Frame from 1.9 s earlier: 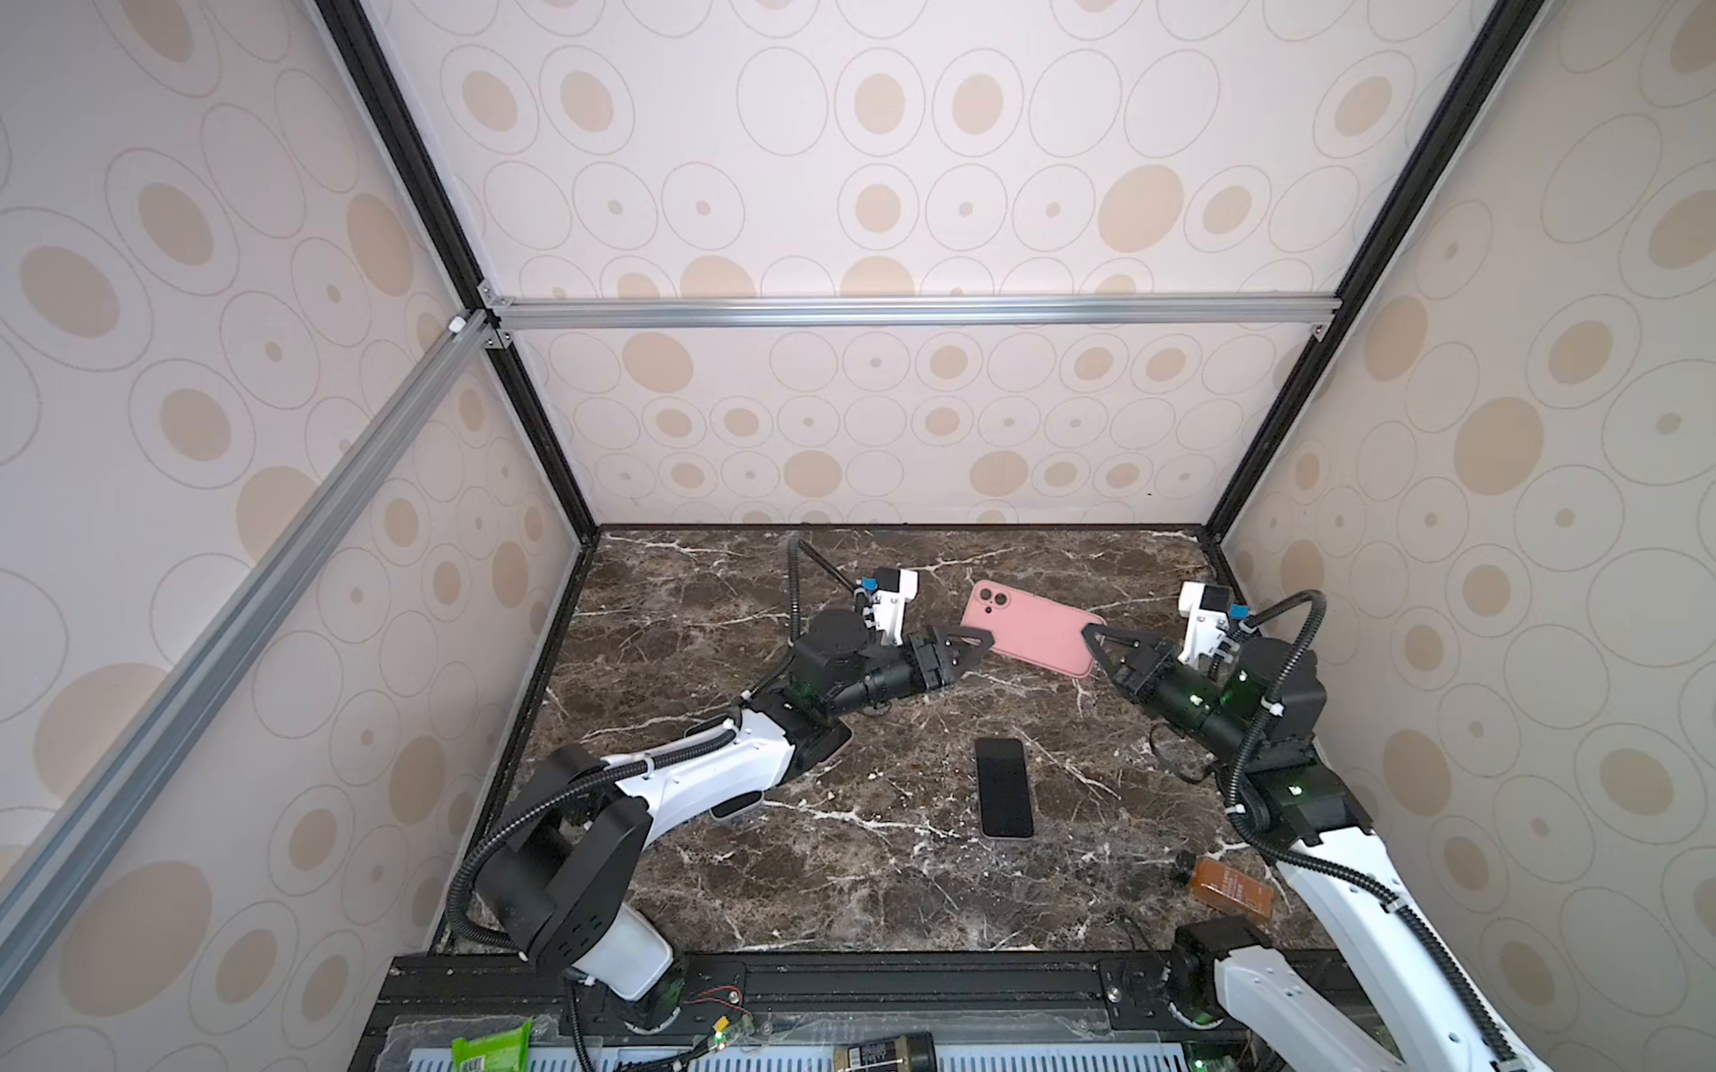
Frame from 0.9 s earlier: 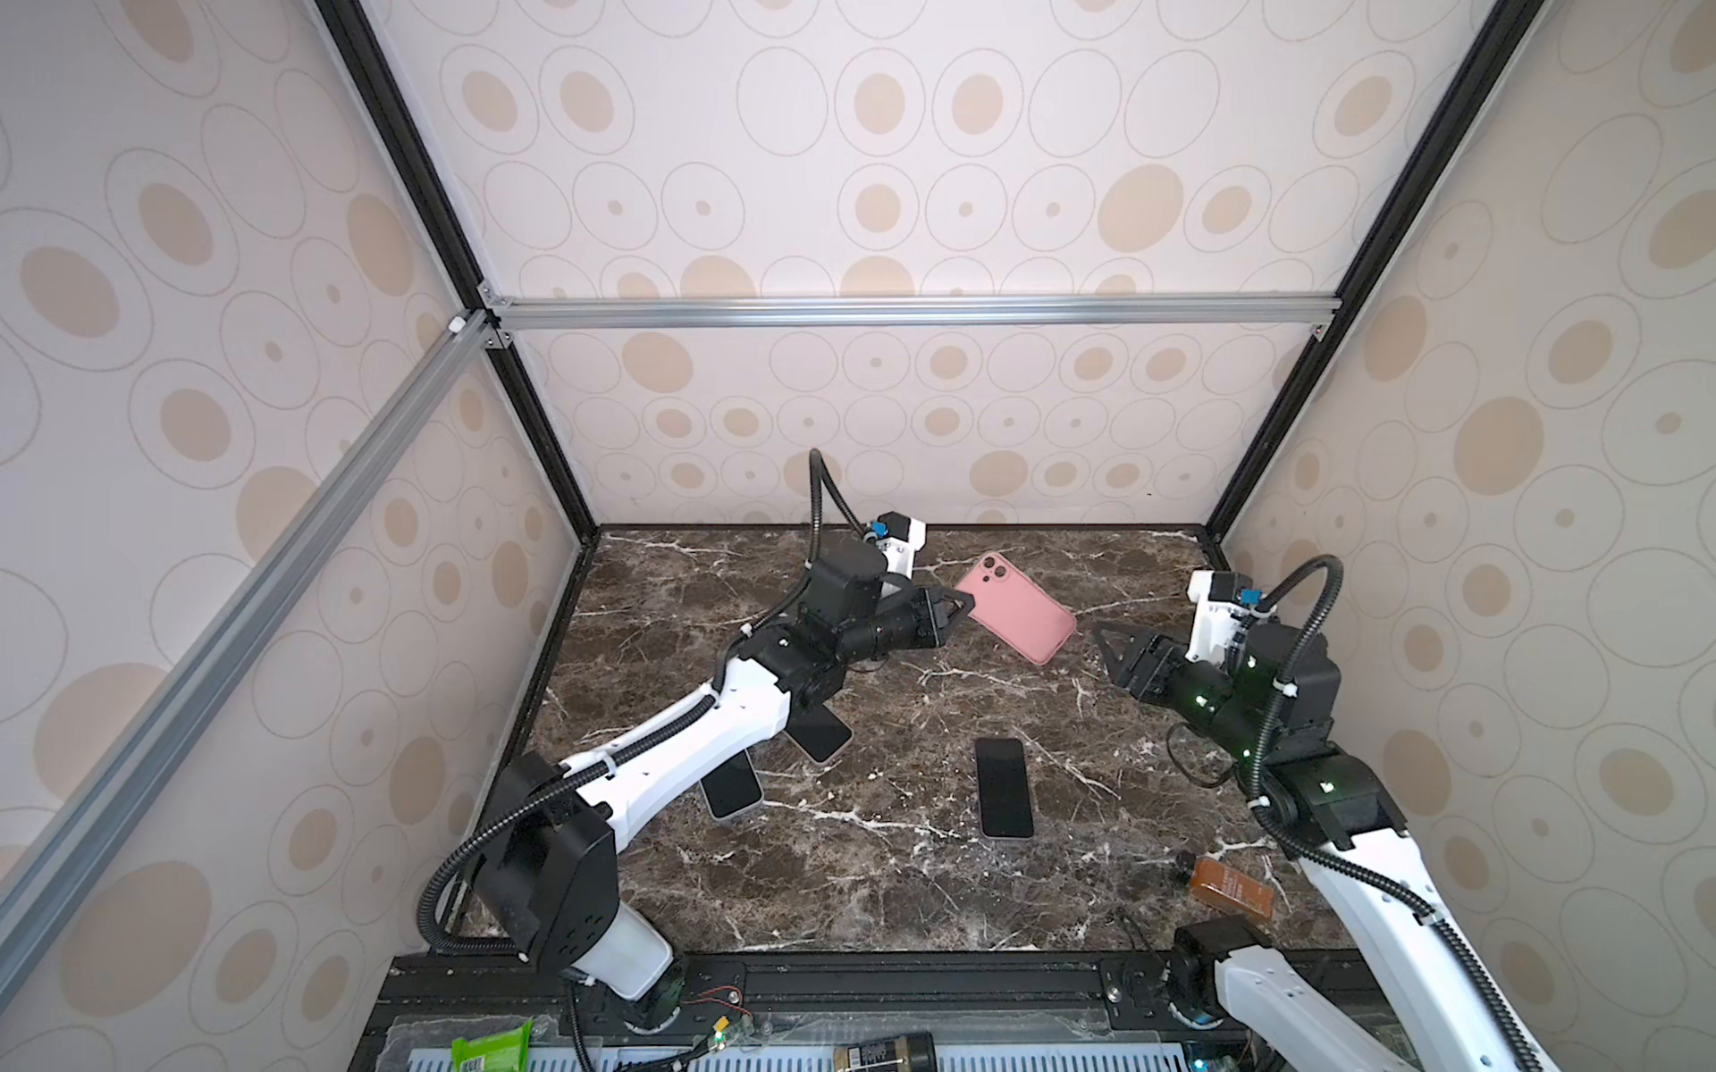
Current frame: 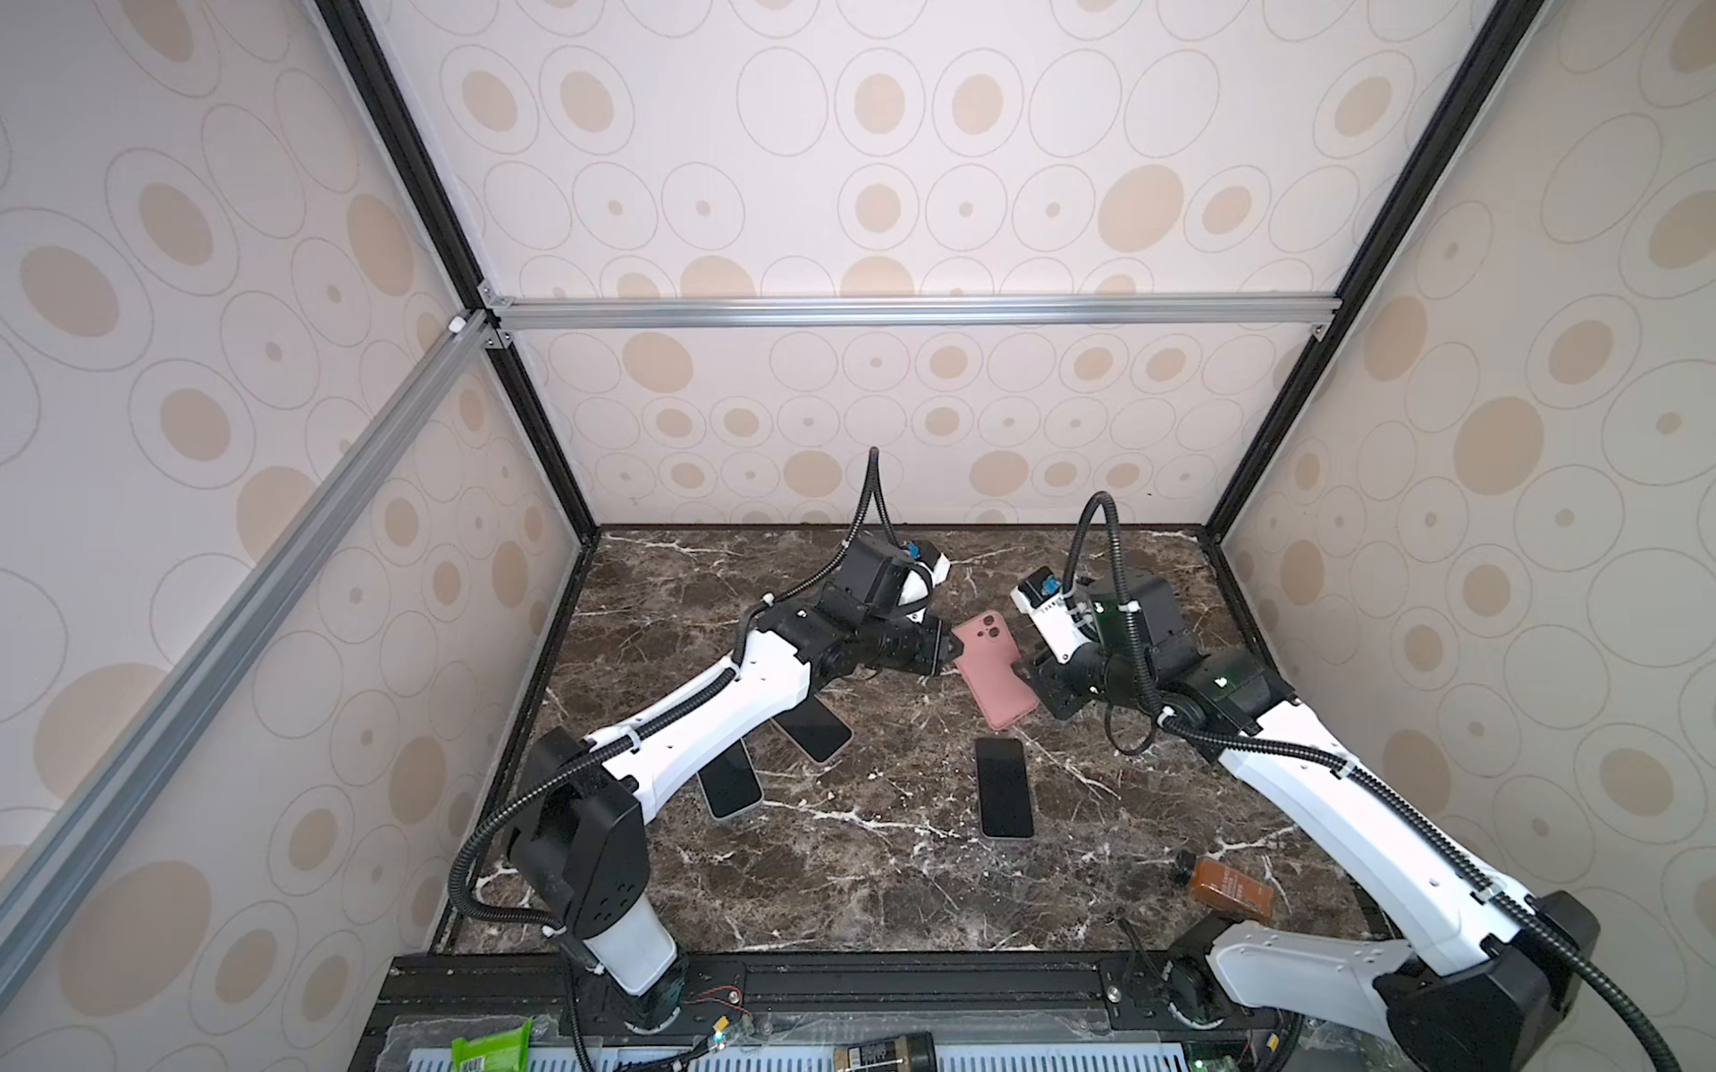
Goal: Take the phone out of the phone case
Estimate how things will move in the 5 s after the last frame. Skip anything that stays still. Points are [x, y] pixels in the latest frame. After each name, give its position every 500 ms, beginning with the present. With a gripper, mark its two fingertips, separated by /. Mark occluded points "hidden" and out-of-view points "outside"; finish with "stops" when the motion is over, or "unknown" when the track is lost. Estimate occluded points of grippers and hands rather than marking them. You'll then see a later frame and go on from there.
left gripper: [965, 649]/[960, 646] [969, 654]/[963, 651] [971, 657]/[966, 655] [973, 659]/[969, 654] [973, 659]/[972, 642] [971, 668]/[972, 643] [954, 683]/[957, 655] [919, 688]/[923, 658] [884, 694]/[889, 660] [827, 705]/[825, 671] [752, 716]/[738, 682]
right gripper: [1013, 670]/[1022, 659] [1017, 672]/[1023, 661] [1020, 672]/[1025, 662] [1021, 668]/[1026, 659] [1018, 657]/[1022, 642] [1012, 651]/[1013, 630] [995, 656]/[993, 632] [970, 669]/[968, 643] [945, 681]/[943, 655] [892, 705]/[890, 680] [826, 730]/[821, 706]

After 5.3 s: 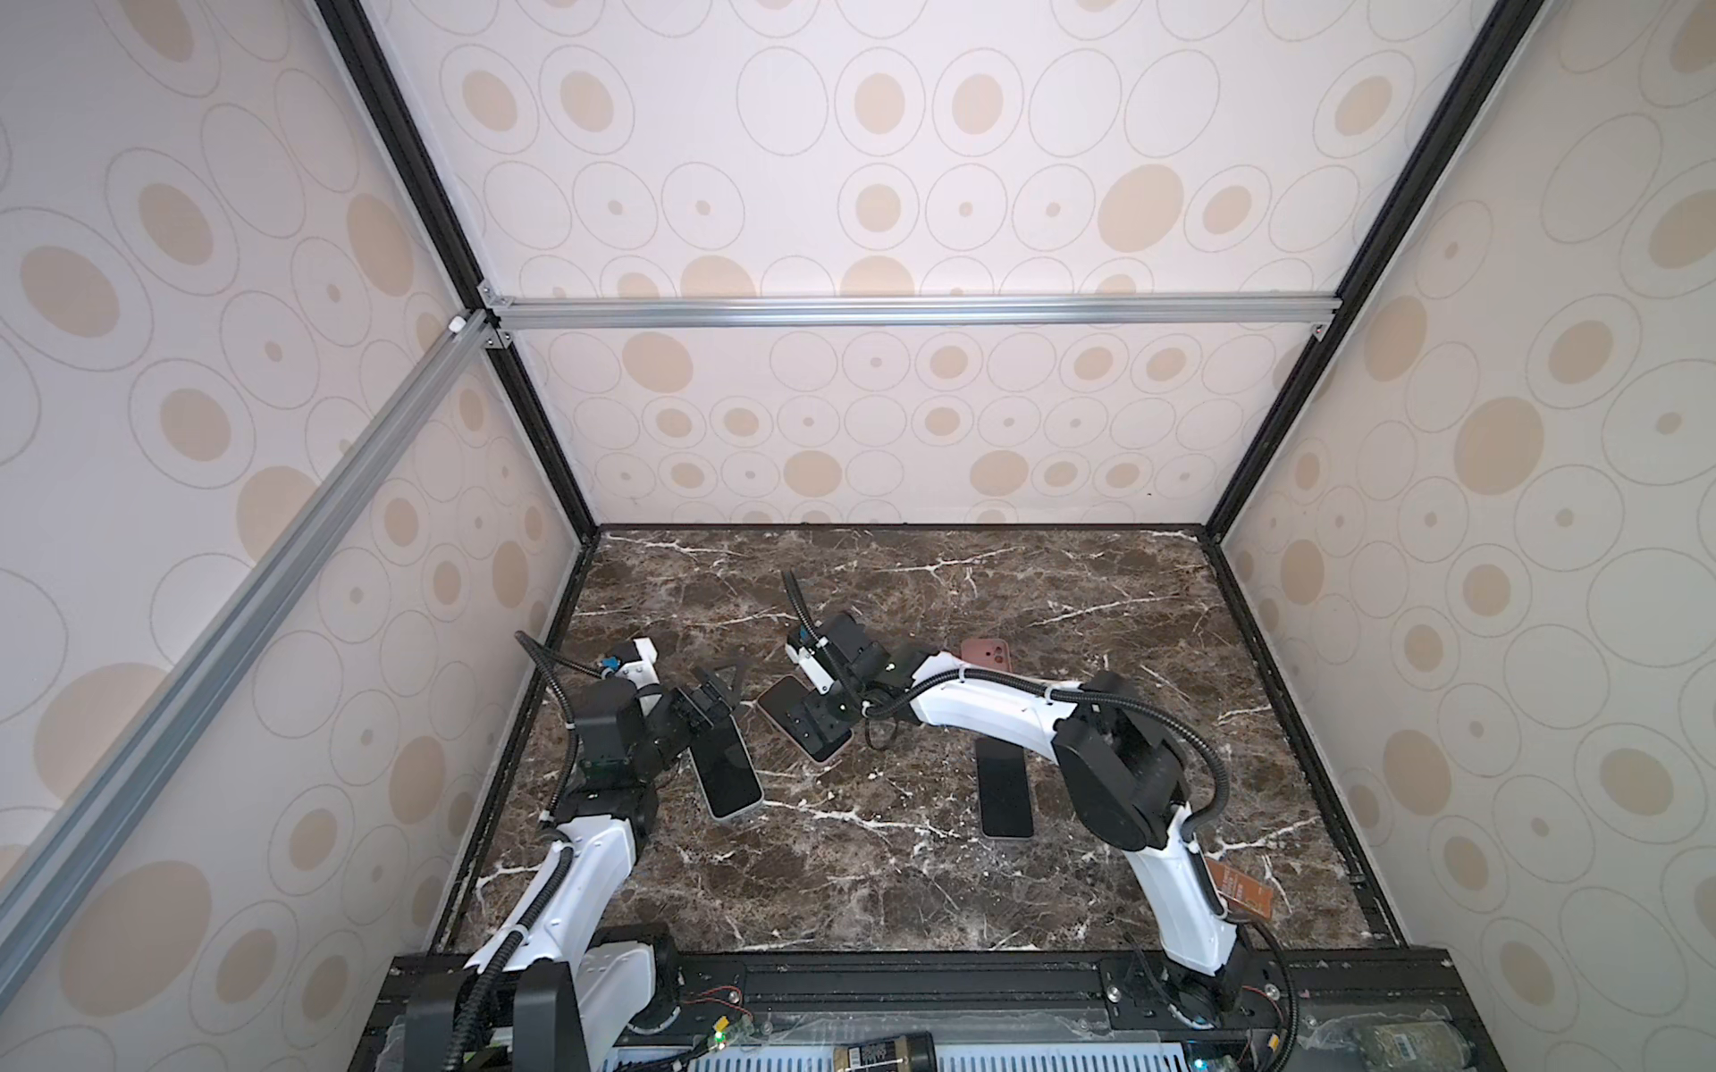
black phone in pink case: [804, 718] [803, 720] [803, 722] [810, 727] [850, 733] [868, 732] [871, 730] [874, 727] [877, 678] [883, 632] [903, 646]
left gripper: [721, 713]/[708, 681] [722, 719]/[706, 686] [723, 724]/[704, 692] [737, 728]/[718, 695] [792, 725]/[775, 690] [829, 728]/[815, 697] [852, 738]/[843, 712] [855, 740]/[852, 720] [866, 686]/[861, 674] [881, 635]/[873, 630] [903, 647]/[893, 642]
right gripper: [815, 732]/[802, 705] [813, 737]/[798, 710] [811, 743]/[794, 714] [817, 753]/[799, 725] [857, 762]/[846, 736] [874, 760]/[868, 734] [874, 758]/[869, 734] [876, 758]/[873, 732] [901, 721]/[896, 694] [934, 675]/[926, 649] [962, 651]/[978, 612]

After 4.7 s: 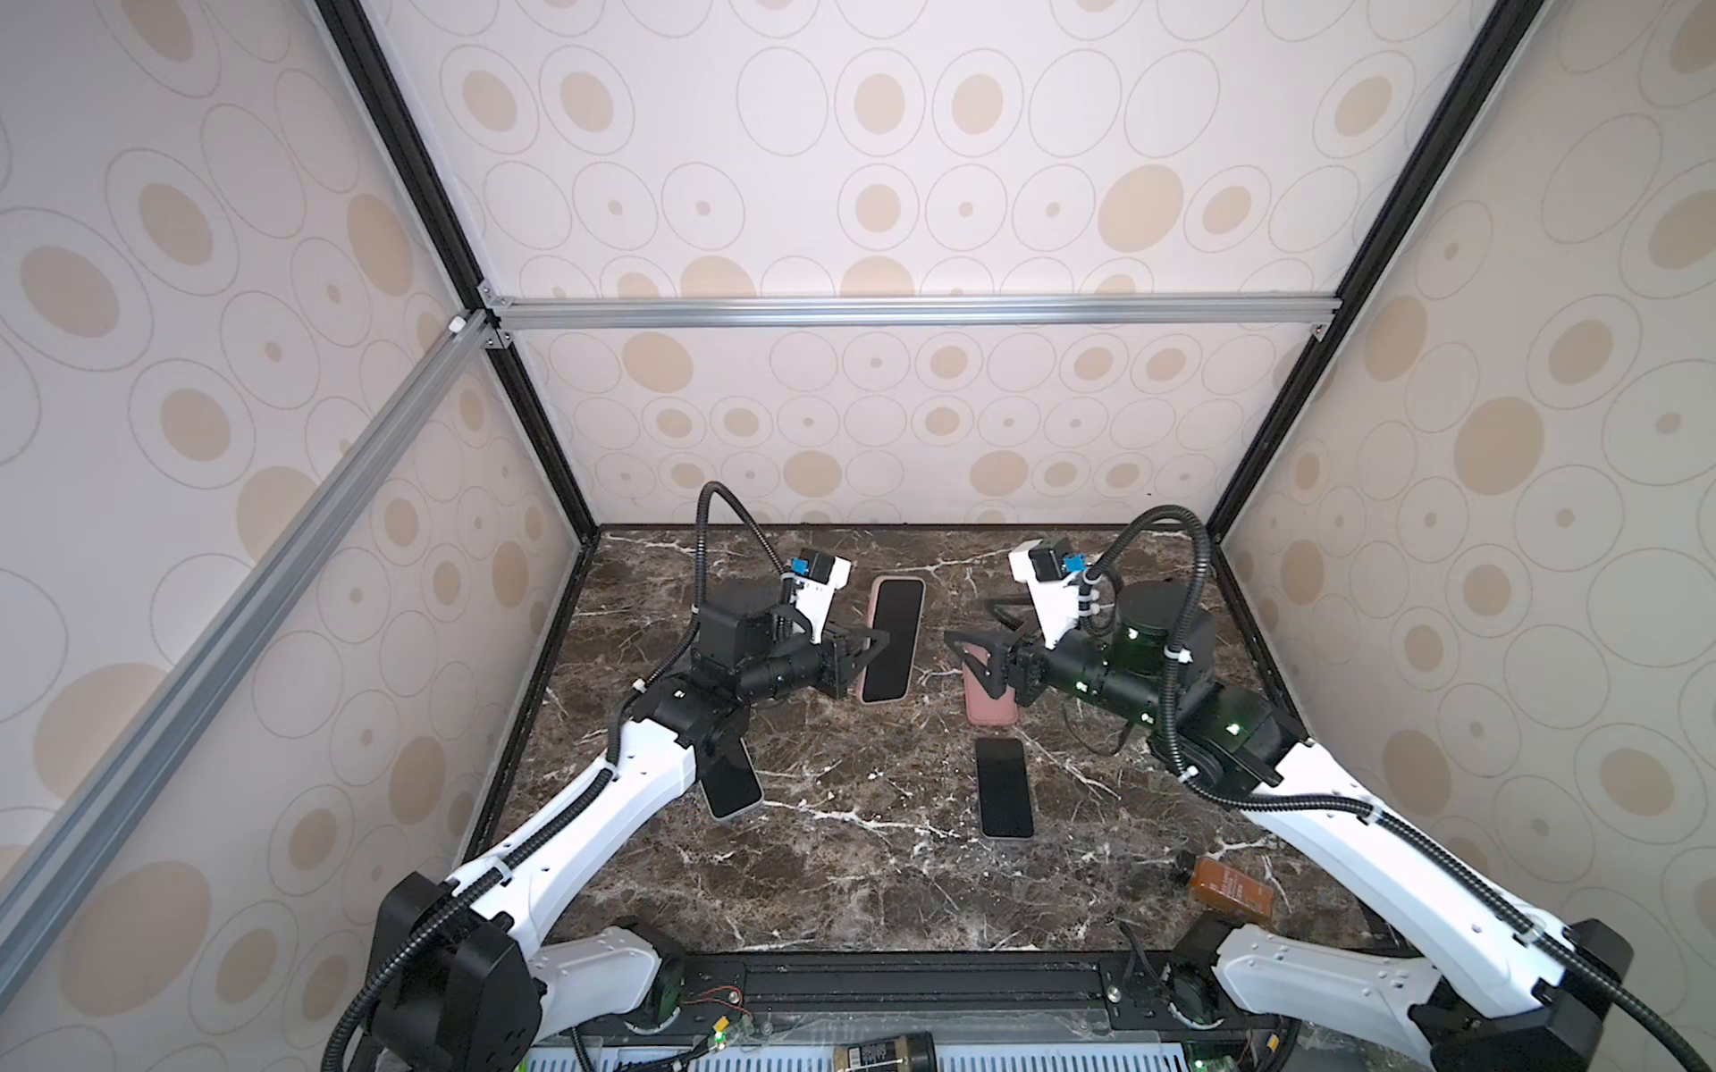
black phone in pink case: [890, 638] [912, 651] [938, 689] [945, 700] [956, 698] [968, 674] [972, 663] stops
left gripper: [890, 641]/[882, 635] [912, 651]/[901, 646] [936, 694]/[922, 686] [941, 702]/[927, 694] [946, 705]/[933, 697] [950, 701]/[937, 693] [952, 696]/[938, 688] stops
right gripper: [952, 659]/[944, 632] [968, 646]/[1000, 598] [955, 659]/[965, 624] [953, 671]/[964, 648] [964, 667]/[975, 653] [985, 642]/[999, 632] [994, 631]/[1006, 623] [998, 634]/[1008, 624] [998, 629]/[1002, 601] [989, 627]/[992, 601] [984, 619]/[986, 600]

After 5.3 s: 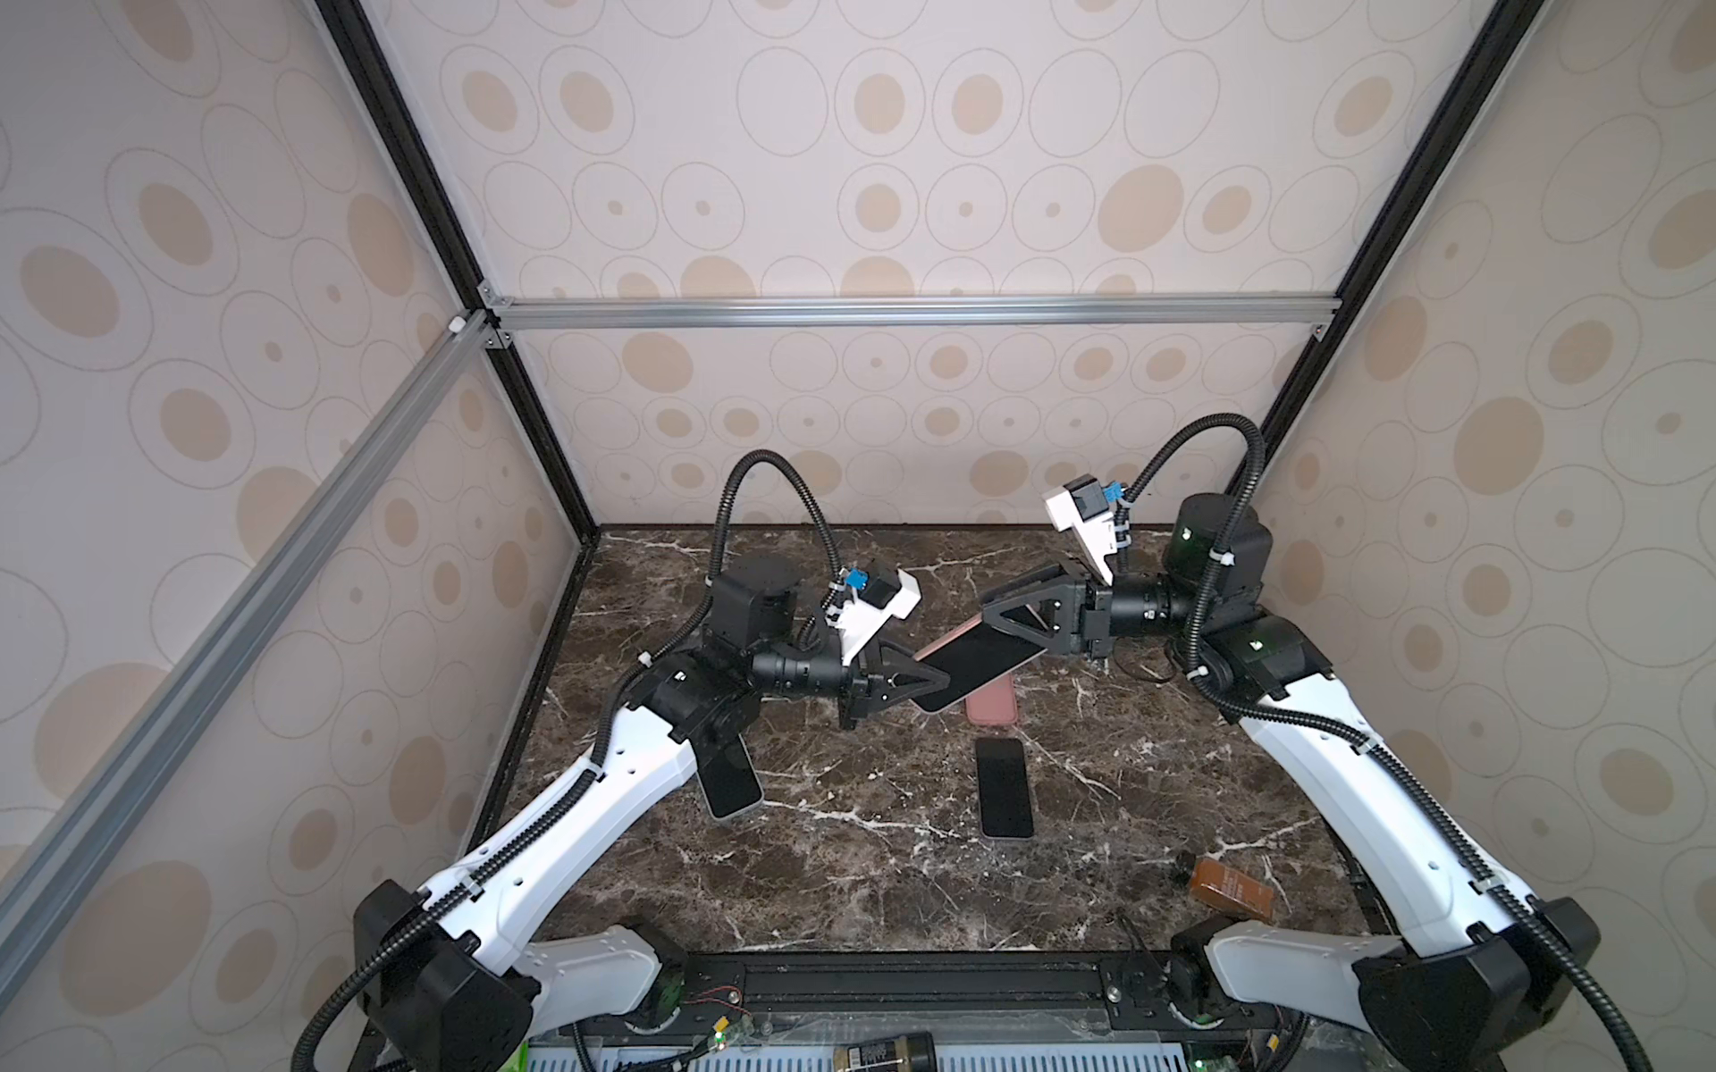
black phone in pink case: [979, 657] [974, 657] [967, 650] [958, 642] [960, 649] [961, 650] [964, 653] [957, 649] [950, 637] [943, 626] [932, 598]
left gripper: [952, 678]/[938, 670] [948, 677]/[937, 669] [940, 675]/[929, 667] [931, 672]/[921, 664] [936, 681]/[925, 673] [937, 681]/[926, 673] [941, 680]/[930, 672] [938, 675]/[928, 667] [930, 666]/[919, 658] [922, 657]/[911, 649] [913, 634]/[902, 627]
right gripper: [981, 614]/[984, 598] [974, 610]/[978, 593] [977, 598]/[980, 582] [983, 587]/[988, 568] [988, 608]/[993, 576] [982, 606]/[982, 577] [975, 605]/[976, 582] [971, 600]/[973, 584] [981, 584]/[983, 568] [991, 567]/[992, 551] [993, 576]/[997, 552]

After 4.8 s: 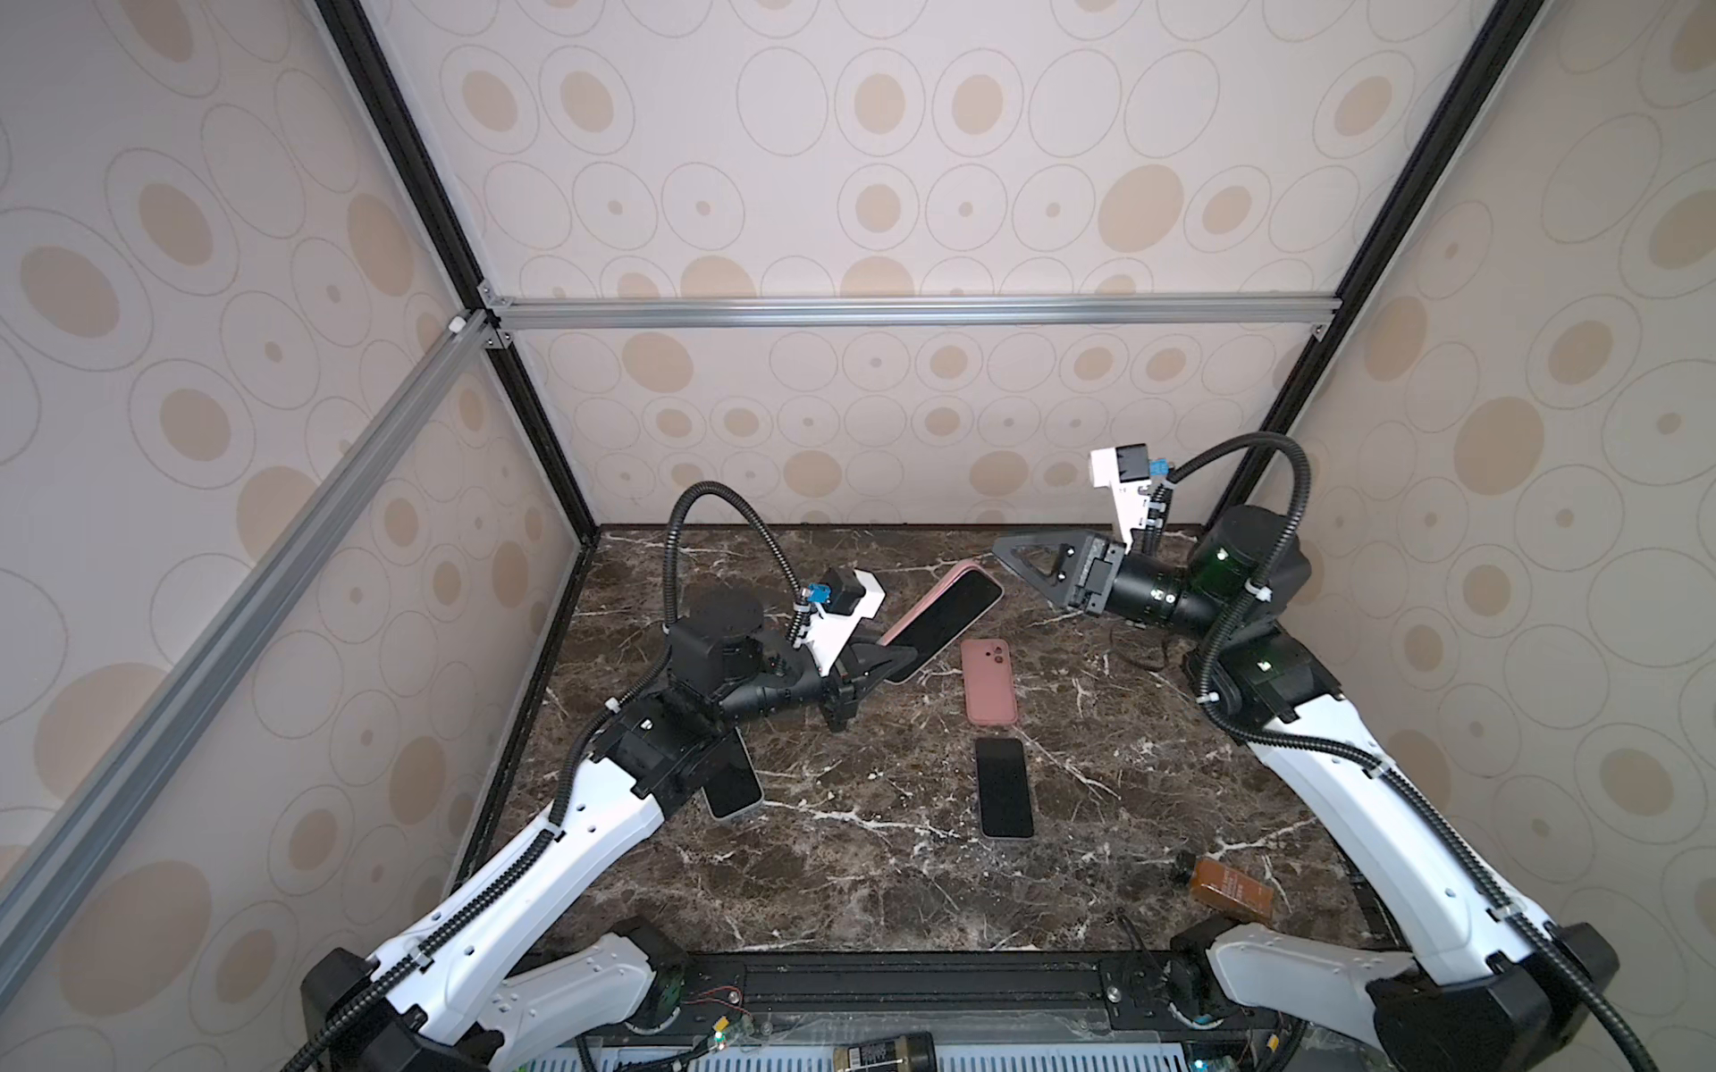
black phone in pink case: [938, 619] [922, 566] [922, 564] [925, 574] [922, 575] [916, 570] [938, 581] [971, 597] [979, 604] stops
left gripper: [917, 651]/[906, 643] [906, 609]/[896, 603] [907, 612]/[896, 606] [907, 622]/[897, 617] [905, 623]/[894, 617] [902, 617]/[891, 612] [903, 591]/[881, 568] [917, 576]/[887, 541] [954, 585]/[922, 553] [969, 588]/[942, 562] [969, 586]/[946, 564]
right gripper: [998, 557]/[998, 541] [987, 604]/[995, 569] [944, 651]/[962, 604] [909, 662]/[931, 626] [895, 645]/[913, 628] [889, 635]/[903, 626] [920, 641]/[933, 632] [961, 646]/[973, 638] stops

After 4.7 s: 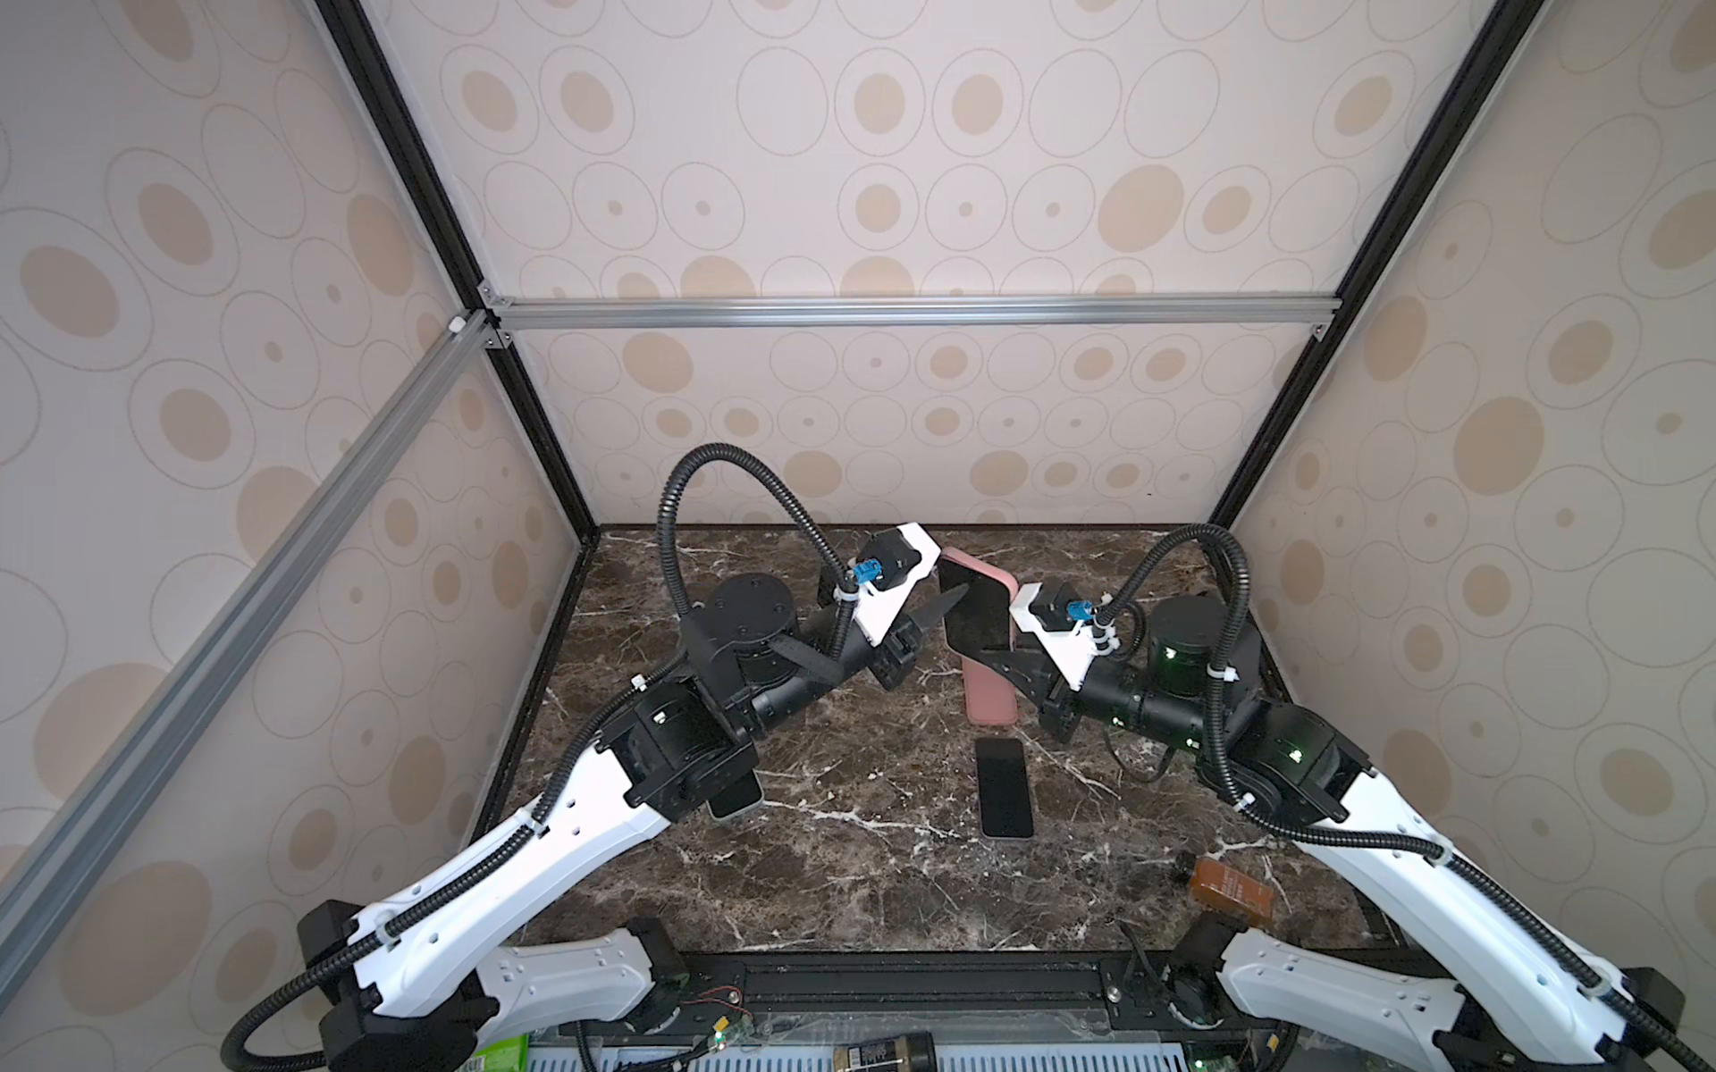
black phone in pink case: [979, 608] [979, 612] [979, 615] [979, 620] [980, 629] [974, 644] [958, 657] [961, 642] [963, 626] stops
left gripper: [968, 587]/[944, 563] [970, 585]/[947, 564] [970, 585]/[950, 568] [970, 592]/[954, 576] [974, 605]/[958, 589] [981, 629]/[964, 609] [990, 661]/[971, 635] [977, 636]/[957, 615] [963, 610]/[942, 594] [955, 595]/[933, 582] [956, 595]/[936, 582]
right gripper: [973, 651]/[984, 646] [967, 655]/[979, 648] [965, 659]/[977, 651] [971, 664]/[982, 656] [978, 672]/[989, 664] [974, 683]/[986, 674] [957, 690]/[971, 682] [958, 677]/[972, 669] [959, 664]/[973, 656] stops

